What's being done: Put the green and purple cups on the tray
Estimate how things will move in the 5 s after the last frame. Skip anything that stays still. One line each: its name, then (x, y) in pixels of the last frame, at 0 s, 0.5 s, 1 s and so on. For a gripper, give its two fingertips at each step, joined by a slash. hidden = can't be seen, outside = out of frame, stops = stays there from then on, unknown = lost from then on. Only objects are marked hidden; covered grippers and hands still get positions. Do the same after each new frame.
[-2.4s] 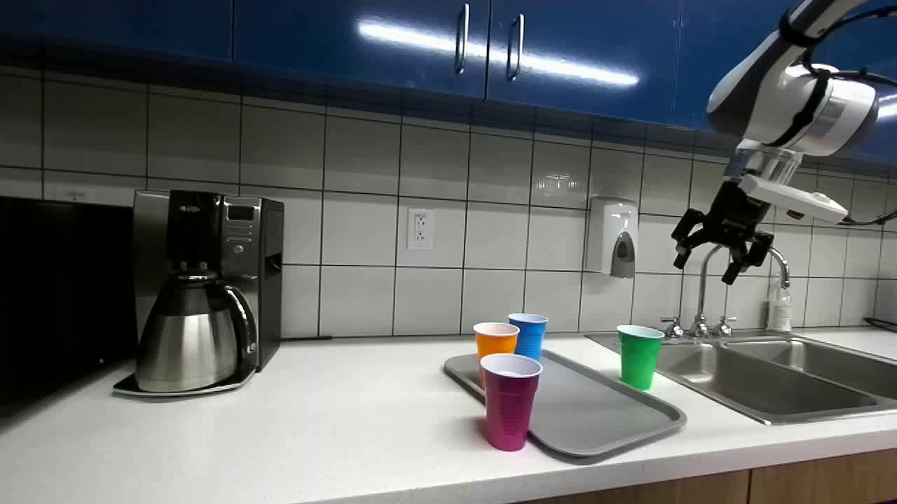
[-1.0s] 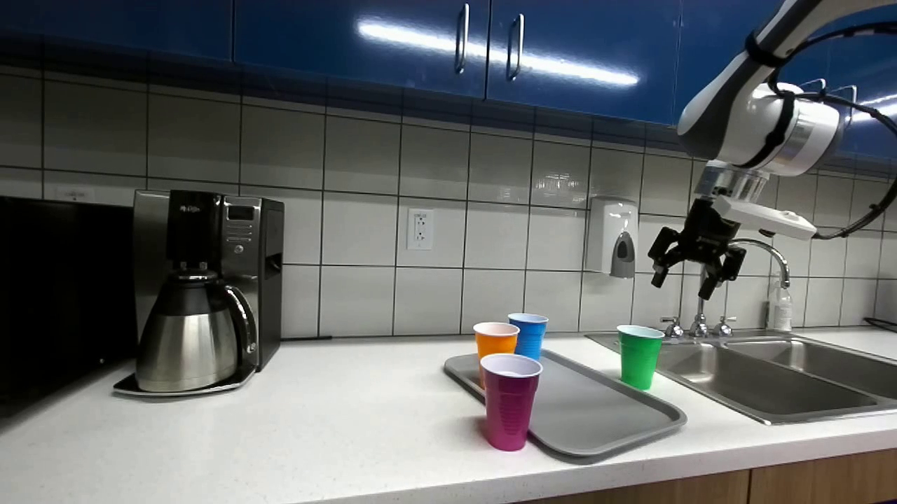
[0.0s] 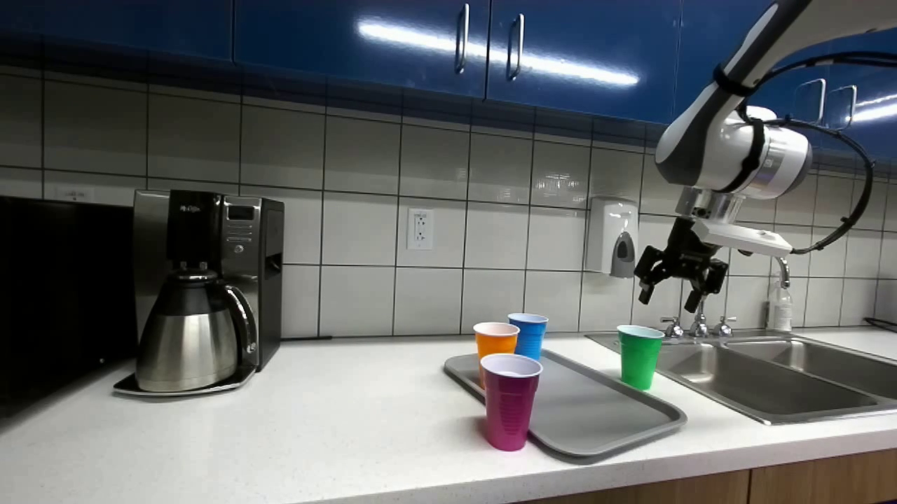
green plastic cup: (639, 357) (639, 357) (639, 357) (639, 357) (639, 357) (638, 357) (638, 357) (635, 346) (632, 334) (634, 334) (636, 342)
gripper: (687, 310)/(646, 304) (673, 311)/(633, 307) (654, 312)/(615, 308) (641, 325)/(603, 322) (639, 335)/(601, 334) (633, 341)/(604, 340) (621, 341)/(615, 341) (619, 332)/(617, 332) (616, 316)/(614, 316) (620, 315)/(618, 315) (621, 325)/(619, 325)

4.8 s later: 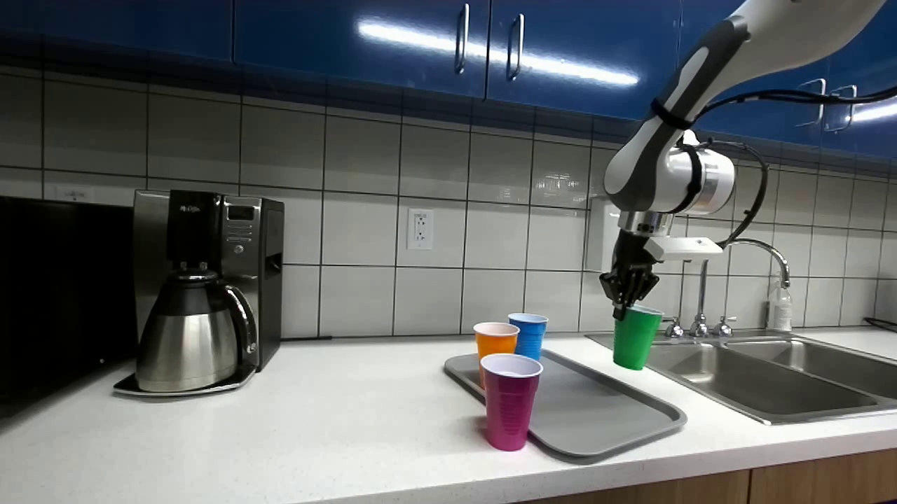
green plastic cup: (636, 337) (636, 350) (637, 358) (637, 364) (637, 369) stops
gripper: (621, 319)/(619, 319) (621, 333)/(619, 333) (622, 343)/(621, 344) (623, 350)/(622, 350) (624, 352)/(623, 353) (630, 348)/(618, 357) (634, 335)/(609, 349) (636, 323)/(605, 330) (628, 316)/(593, 320) (605, 320)/(564, 322) (599, 322)/(555, 323)

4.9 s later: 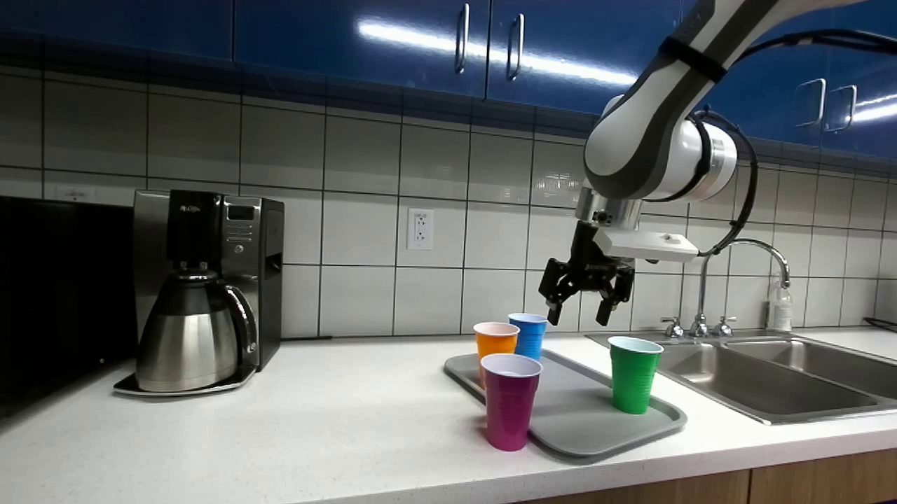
gripper: (598, 322)/(555, 323) (599, 322)/(555, 323) (599, 322)/(555, 324) (588, 324)/(545, 327) (583, 340)/(540, 344) (573, 354)/(530, 359) (560, 362)/(517, 368) (549, 369)/(506, 375) (544, 374)/(504, 381) (527, 383)/(512, 385) (518, 386)/(517, 386)

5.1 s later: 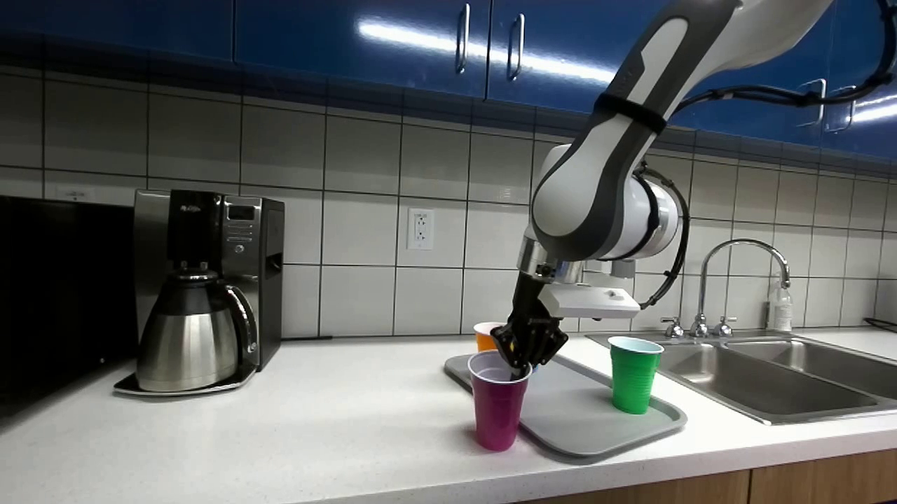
purple plastic cup: (499, 398) (491, 381) (502, 356) (538, 351) (549, 360) (554, 369) (554, 374) (554, 380) stops
gripper: (517, 386)/(516, 387) (506, 369)/(505, 369) (520, 348)/(519, 348) (556, 343)/(555, 343) (568, 351)/(567, 351) (573, 360)/(572, 360) (575, 367)/(574, 367) (574, 373)/(573, 373) (580, 375)/(568, 374) (594, 369)/(554, 365) (590, 342)/(544, 337)

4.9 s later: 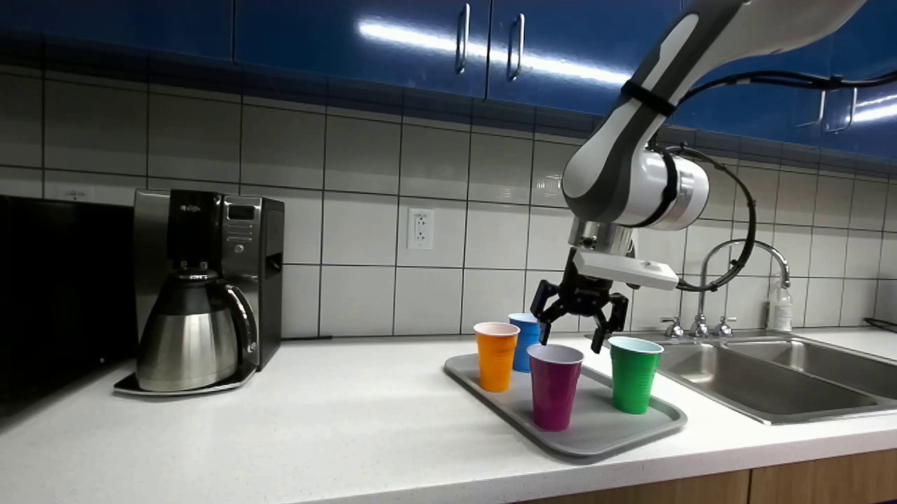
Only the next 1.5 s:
gripper: (592, 350)/(545, 344) (585, 323)/(540, 317) (597, 311)/(553, 310) (615, 298)/(573, 302)

